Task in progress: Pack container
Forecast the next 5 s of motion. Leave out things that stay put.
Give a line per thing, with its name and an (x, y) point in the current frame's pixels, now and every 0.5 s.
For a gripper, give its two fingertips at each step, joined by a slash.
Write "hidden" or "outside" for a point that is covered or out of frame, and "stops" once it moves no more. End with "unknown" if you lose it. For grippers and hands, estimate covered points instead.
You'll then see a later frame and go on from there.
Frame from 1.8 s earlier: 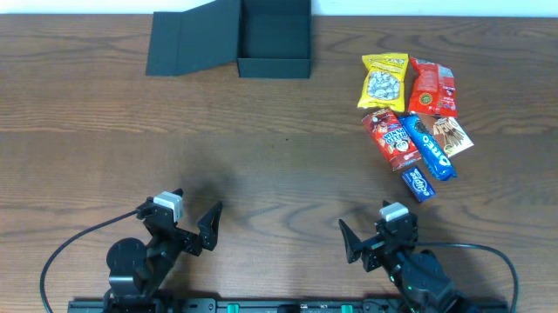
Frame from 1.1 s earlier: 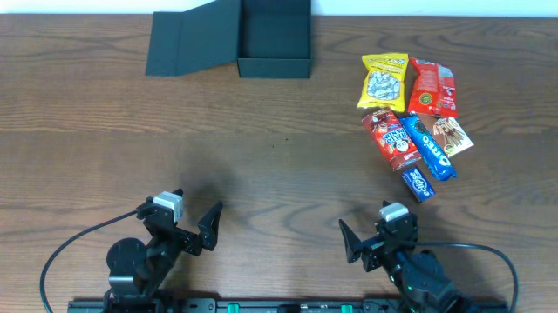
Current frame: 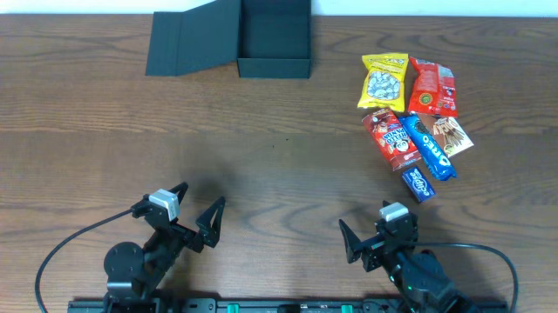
dark box with hinged lid: (234, 38) (234, 38) (234, 38) (234, 38) (234, 38) (234, 38) (234, 38) (233, 39) (232, 52) (231, 60) (231, 61)
robot's left gripper: (186, 183)/(222, 198) (185, 155)/(222, 167) (228, 50)/(266, 59) (262, 40)/(293, 34) (250, 73)/(275, 49) (243, 74)/(259, 52) (236, 68)/(249, 46) (242, 68)/(253, 48) (234, 84)/(244, 74) (220, 93)/(232, 88) (247, 87)/(263, 70)

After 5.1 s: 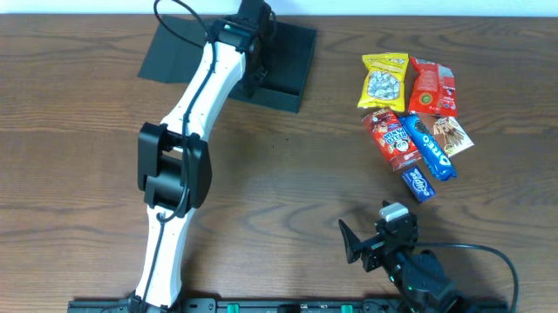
dark box with hinged lid: (231, 61) (244, 72) (257, 83) (270, 93) (285, 102) stops
robot's left gripper: (252, 86)/(266, 68) (256, 93)/(263, 83) (256, 101)/(257, 100) (241, 126)/(242, 126) (247, 124)/(247, 124) (242, 128)/(243, 128) (223, 117)/(255, 118) (216, 64)/(255, 66) (229, 64)/(268, 70) (231, 66)/(270, 72) (231, 50)/(276, 59)
robot's right gripper: (340, 223)/(380, 205) (340, 223)/(380, 205) (340, 223)/(380, 205) (340, 223)/(380, 205) (340, 223)/(380, 205) (340, 223)/(380, 205) (340, 223)/(380, 205) (340, 223)/(380, 205) (340, 223)/(380, 205) (339, 207)/(361, 200) (377, 177)/(399, 183)

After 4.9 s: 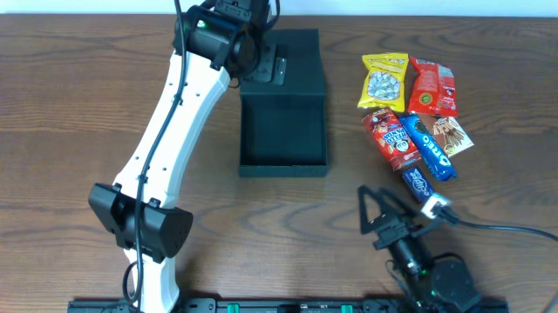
yellow candy bag: (384, 82) (384, 82) (384, 82) (384, 82) (385, 81) (372, 58) (338, 57) (279, 113) (266, 133) (263, 136) (263, 137)
robot's left gripper: (232, 58)/(277, 66) (210, 34)/(255, 40) (201, 38)/(246, 44) (190, 38)/(235, 43) (184, 38)/(230, 42) (182, 38)/(227, 42) (145, 38)/(191, 38) (109, 43)/(154, 35) (100, 45)/(144, 35) stops
robot's right gripper: (360, 189)/(378, 190) (402, 91)/(444, 103) (376, 64)/(415, 68) (358, 83)/(396, 83) (369, 91)/(393, 91) (384, 80)/(385, 80) (332, 68)/(332, 68) (277, 137)/(277, 137) (261, 149)/(261, 150) (231, 143)/(273, 144) (263, 123)/(263, 123)

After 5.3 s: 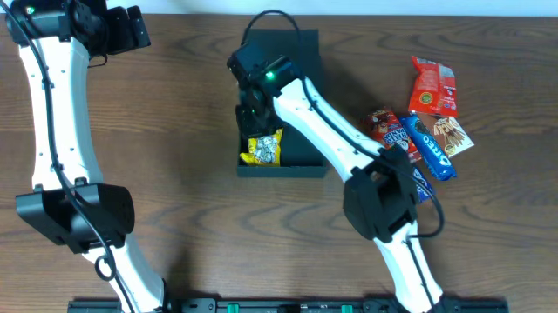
red candy bag: (433, 88) (433, 88) (433, 88) (433, 88) (433, 88) (436, 84) (408, 78) (357, 71) (326, 101) (300, 141) (303, 143)
robot's right gripper: (254, 135)/(254, 135) (255, 144)/(255, 144) (284, 80)/(291, 79) (404, 58)/(449, 61) (414, 78)/(453, 84) (424, 85)/(442, 88) (433, 69)/(439, 71) (350, 63)/(357, 63) (295, 122)/(301, 122) (297, 147)/(303, 148) (281, 126)/(319, 129)

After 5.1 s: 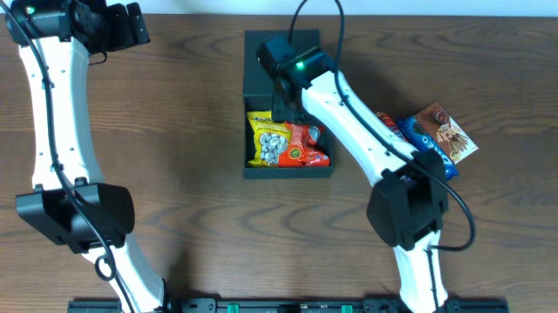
robot's right gripper: (287, 117)/(307, 118) (297, 149)/(297, 149) (292, 140)/(292, 140) (291, 133)/(291, 133) (296, 135)/(296, 135) (281, 115)/(281, 115) (268, 137)/(268, 137) (266, 130)/(266, 130) (389, 63)/(389, 63) (483, 88)/(483, 88) (409, 113)/(430, 112)

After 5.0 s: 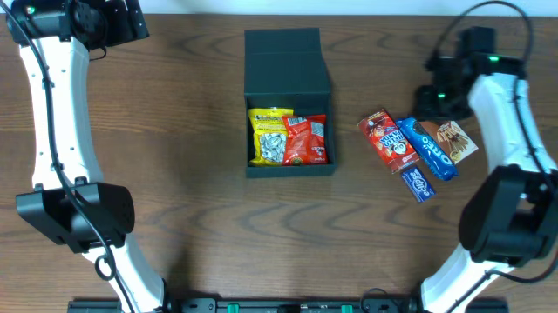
red Hello Panda packet: (388, 141) (388, 141) (388, 141) (385, 138) (378, 131) (370, 123) (343, 113) (315, 110) (308, 135) (312, 136) (316, 136)
robot's right gripper: (409, 113)/(430, 112) (366, 131)/(402, 119) (366, 141)/(400, 128) (368, 147)/(399, 135) (372, 141)/(395, 132) (362, 132)/(381, 125) (342, 88)/(361, 83) (301, 108)/(320, 107) (296, 129)/(313, 129) (296, 128)/(324, 130) (300, 105)/(324, 107)

